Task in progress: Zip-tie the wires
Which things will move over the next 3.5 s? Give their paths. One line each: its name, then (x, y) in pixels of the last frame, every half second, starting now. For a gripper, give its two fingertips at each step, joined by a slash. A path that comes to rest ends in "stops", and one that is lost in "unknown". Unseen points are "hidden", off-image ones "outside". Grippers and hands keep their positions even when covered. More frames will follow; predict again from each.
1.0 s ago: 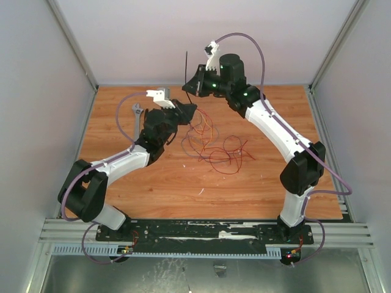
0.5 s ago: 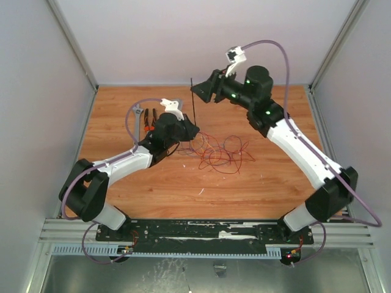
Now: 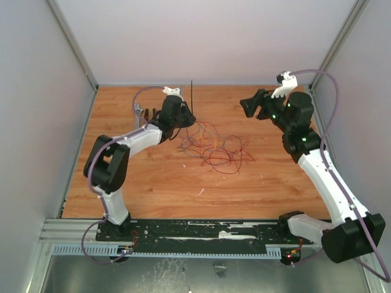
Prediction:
black zip tie: (192, 100) (202, 92) (204, 99) stops
left gripper: (194, 118)/(195, 120) (203, 106)/(205, 109) (199, 87)/(204, 110) (149, 99)/(168, 110) (115, 130)/(127, 126) (115, 138)/(131, 149) (97, 158)/(127, 144) (104, 152)/(135, 142)
right gripper: (241, 102)/(249, 117) (252, 109)/(257, 123) (258, 113)/(261, 127) (278, 136)/(275, 149) (280, 152)/(273, 164) (275, 144)/(270, 158) (274, 141)/(269, 156) (274, 140)/(269, 156)

